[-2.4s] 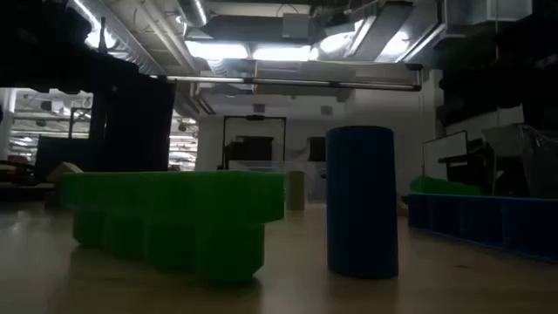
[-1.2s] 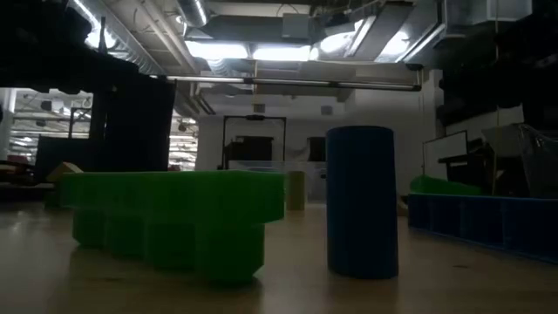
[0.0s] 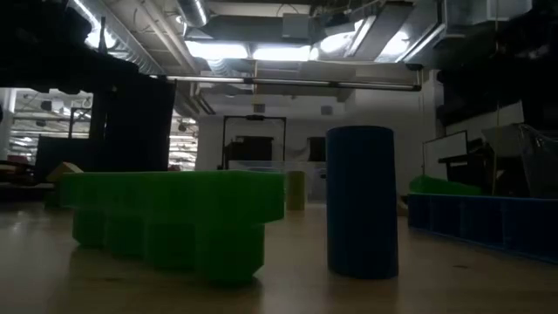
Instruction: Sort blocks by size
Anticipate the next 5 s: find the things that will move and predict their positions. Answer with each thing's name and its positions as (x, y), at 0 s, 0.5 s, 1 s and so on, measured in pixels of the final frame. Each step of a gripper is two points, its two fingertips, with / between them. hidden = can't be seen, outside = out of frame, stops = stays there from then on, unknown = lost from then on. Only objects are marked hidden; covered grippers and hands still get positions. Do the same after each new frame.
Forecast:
long green toy brick: (445, 191) (445, 191) (445, 191) (445, 191) (445, 191) (445, 191) (446, 191) (453, 192) (465, 176) (490, 113) (509, 63)
robot's right gripper: (436, 70)/(434, 72) (430, 73)/(430, 82) (432, 67)/(435, 77) (422, 100)/(426, 103) (415, 136)/(417, 137) (420, 165)/(417, 165) (426, 181)/(423, 179) (426, 188)/(425, 187) (428, 167)/(428, 167) (425, 89)/(425, 90) (511, 42)/(511, 42)

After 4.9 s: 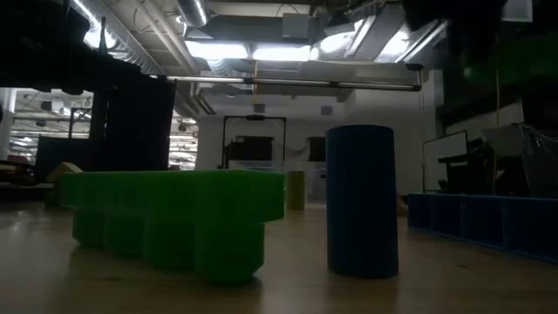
robot's right gripper: (487, 52)/(487, 53) outside outside outside outside (452, 91)/(458, 92) (421, 108)/(426, 109) (426, 153)/(427, 152) (444, 168)/(439, 166) (454, 184)/(448, 181) (454, 201)/(448, 196)

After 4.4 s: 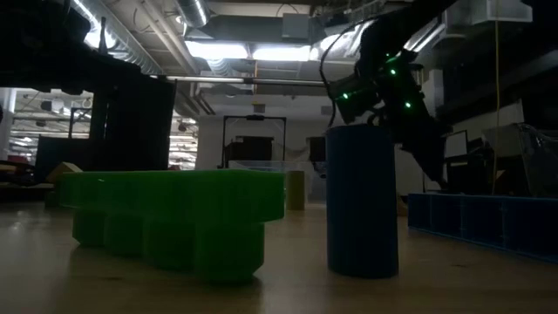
small red block: hidden hidden hidden hidden hidden (416, 147) (337, 135) (318, 164) (316, 195) stops
robot's right gripper: (442, 179)/(437, 177) (454, 200)/(449, 196) (453, 202)/(447, 197) (440, 204)/(437, 201) (447, 189)/(445, 188) (421, 139)/(420, 139) (329, 128)/(329, 127) (322, 153)/(322, 152) (328, 154)/(329, 149) (372, 134)/(372, 131) (391, 102)/(393, 102)

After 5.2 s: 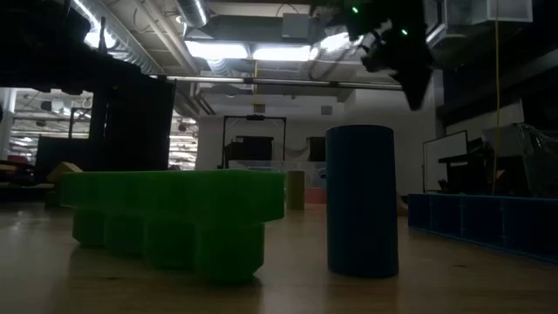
small dark block: hidden hidden hidden hidden hidden hidden hidden hidden hidden (333, 133) (323, 158)
robot's right gripper: (419, 109)/(422, 107) (457, 161)/(464, 157) (483, 180)/(490, 175) (480, 186)/(488, 181) (493, 193)/(501, 188) (494, 205)/(501, 199) (499, 200)/(501, 197) (464, 158)/(466, 157) (367, 124)/(369, 124) (328, 131)/(330, 132) (319, 147)/(321, 147)

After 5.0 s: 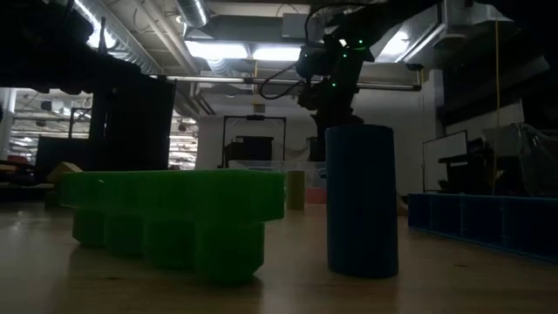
small dark block: (323, 156) (321, 177) (323, 183) stops
red cylinder block: hidden hidden hidden hidden hidden hidden hidden hidden (293, 112) (280, 126) hidden
robot's left gripper: (139, 73)/(139, 73) (139, 67)/(139, 67) (149, 48)/(144, 38) (160, 48)/(155, 35) (193, 66)/(183, 53) (198, 145)/(189, 140) (178, 205)/(170, 204) (204, 207)/(203, 206) (287, 131)/(290, 125) (278, 130)/(282, 128) (269, 160)/(275, 159)
robot's right gripper: (320, 147)/(322, 147) (315, 145)/(323, 148) (320, 114)/(327, 117) (328, 72)/(335, 77) (342, 65)/(349, 70) (350, 68)/(356, 74) (344, 57)/(349, 64) (354, 35)/(355, 44) (378, 80)/(379, 86) (402, 140)/(404, 142) (387, 160)/(393, 158)

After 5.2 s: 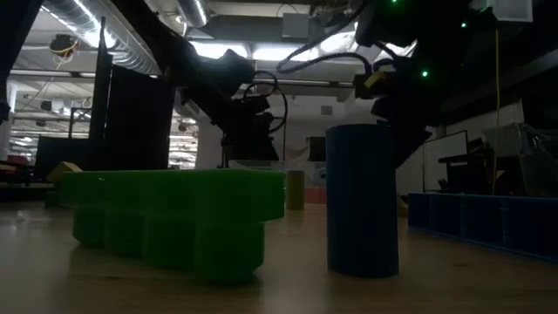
robot's left gripper: (267, 161)/(276, 160) (266, 160)/(276, 159) (268, 160)/(276, 159) (268, 160)/(277, 159) (268, 160)/(277, 159) (268, 160)/(276, 159) (268, 160)/(277, 159) (268, 160)/(277, 159) (268, 160)/(277, 159) (268, 160)/(276, 159) (269, 148)/(277, 147)
robot's right gripper: (380, 171)/(386, 167) (381, 200)/(388, 194) (380, 197)/(387, 192) (408, 180)/(399, 174) (408, 185)/(394, 180) (406, 191)/(394, 187) (398, 191)/(389, 188) (387, 190)/(382, 188) (389, 191)/(378, 186) (389, 194)/(380, 191) (383, 199)/(380, 198)

